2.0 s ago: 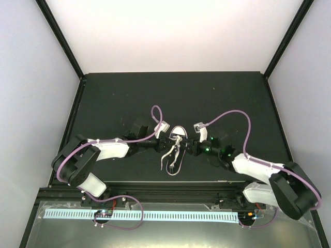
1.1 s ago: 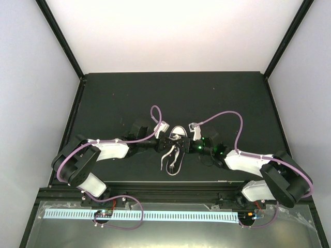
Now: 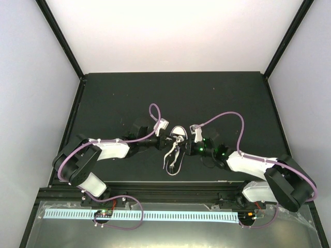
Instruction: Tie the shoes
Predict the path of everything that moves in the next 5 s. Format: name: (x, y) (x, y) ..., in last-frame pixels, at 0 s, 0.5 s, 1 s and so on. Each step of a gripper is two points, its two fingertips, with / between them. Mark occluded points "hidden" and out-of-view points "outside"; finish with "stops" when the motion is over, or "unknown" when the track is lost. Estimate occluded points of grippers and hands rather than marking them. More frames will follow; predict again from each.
left gripper: (175, 141)/(175, 138) (174, 140)/(173, 138) (173, 143)/(173, 140) (172, 145)/(173, 142) (172, 146)/(172, 143) (173, 138)/(173, 136) (169, 136)/(170, 133) (169, 145)/(169, 141) (174, 147)/(175, 144) (171, 146)/(173, 141) (158, 145)/(158, 137)

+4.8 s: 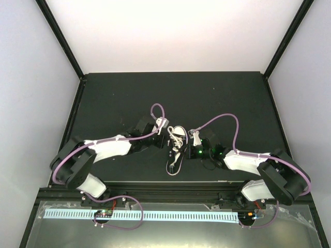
white shoelace: (176, 142) (171, 142) (169, 142) (169, 143) (170, 144) (169, 144) (169, 144) (168, 145) (171, 152) stops
left gripper: (168, 145)/(169, 138) (146, 145)/(146, 136) (138, 146)/(137, 136) (139, 148)/(138, 139) (140, 150)/(139, 141) (144, 143)/(143, 136) (149, 135)/(148, 128) (154, 128)/(155, 122) (163, 131)/(164, 126) (165, 147)/(167, 141) (168, 163)/(170, 156)
right gripper: (179, 150)/(179, 148) (182, 142)/(182, 136) (178, 138)/(177, 131) (169, 136)/(168, 130) (161, 135)/(158, 130) (162, 141)/(159, 136) (162, 149)/(160, 145) (163, 153)/(162, 150) (173, 134)/(173, 130) (176, 134)/(176, 130) (179, 133)/(179, 130)

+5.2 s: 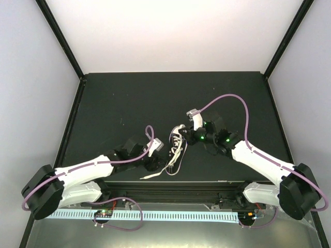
left gripper: (162, 166)/(165, 160) (164, 169)/(167, 163) (164, 170)/(167, 164) (160, 165)/(163, 157) (154, 158)/(157, 150) (150, 150)/(151, 143) (147, 150)/(147, 143) (157, 151)/(158, 147) (163, 152)/(165, 149) (165, 151)/(167, 148) (166, 149)/(168, 147)
right gripper: (179, 132)/(179, 130) (179, 132)/(179, 130) (181, 133)/(182, 130) (195, 138)/(195, 134) (206, 144)/(206, 140) (215, 149)/(215, 146) (217, 156)/(218, 153) (216, 154)/(217, 151) (215, 152)/(215, 149) stops

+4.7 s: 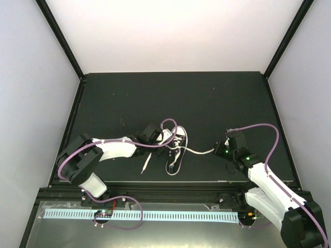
white shoelace: (178, 150) (178, 150) (178, 150) (178, 150) (178, 142) (172, 145) stops
left gripper: (166, 149)/(168, 147) (166, 149)/(168, 147) (167, 148)/(169, 146) (167, 148)/(169, 146) (165, 146)/(168, 142) (165, 148)/(167, 145) (166, 148)/(168, 145) (166, 148)/(168, 145) (164, 152)/(167, 146) (161, 147)/(166, 140) (161, 143)/(166, 136)
right gripper: (214, 152)/(214, 149) (214, 152)/(214, 149) (214, 152)/(214, 149) (214, 152)/(214, 149) (199, 113)/(200, 109) (180, 119)/(180, 111) (178, 145)/(178, 138) (174, 147)/(174, 141) (174, 145)/(173, 142) stops

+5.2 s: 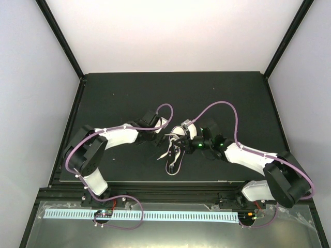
white shoelace: (173, 146) (173, 146) (173, 147) (172, 151) (176, 155) stops
left gripper: (161, 143)/(166, 136) (163, 139)/(166, 135) (164, 140)/(166, 138) (167, 161)/(168, 160) (180, 165)/(181, 163) (171, 147)/(171, 144) (173, 142)/(173, 140) (174, 142)/(174, 139) (173, 142)/(173, 139) (173, 143)/(173, 141) (171, 146)/(172, 144)
right gripper: (174, 144)/(174, 142) (173, 144)/(173, 142) (173, 144)/(173, 142) (173, 143)/(173, 141) (173, 143)/(173, 141) (173, 144)/(173, 142) (173, 145)/(173, 143) (173, 146)/(173, 143) (177, 152)/(177, 147) (181, 163)/(181, 159) (183, 167)/(183, 164)

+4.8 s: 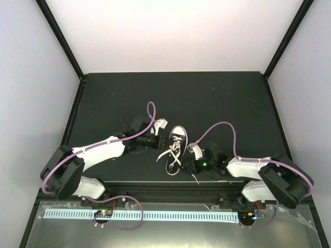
left gripper: (172, 144)/(172, 142) (170, 148)/(171, 146) (167, 154)/(168, 152) (165, 155)/(167, 151) (168, 151)/(170, 147) (170, 149)/(172, 146) (170, 148)/(172, 145) (169, 148)/(171, 146) (170, 150)/(172, 148) (170, 146)/(172, 143) (171, 145)/(172, 141)
right gripper: (182, 168)/(183, 166) (184, 164)/(184, 162) (182, 156)/(183, 153) (182, 151)/(182, 149) (182, 150)/(182, 148) (181, 150)/(182, 148) (180, 148)/(181, 146) (177, 147)/(177, 145) stops

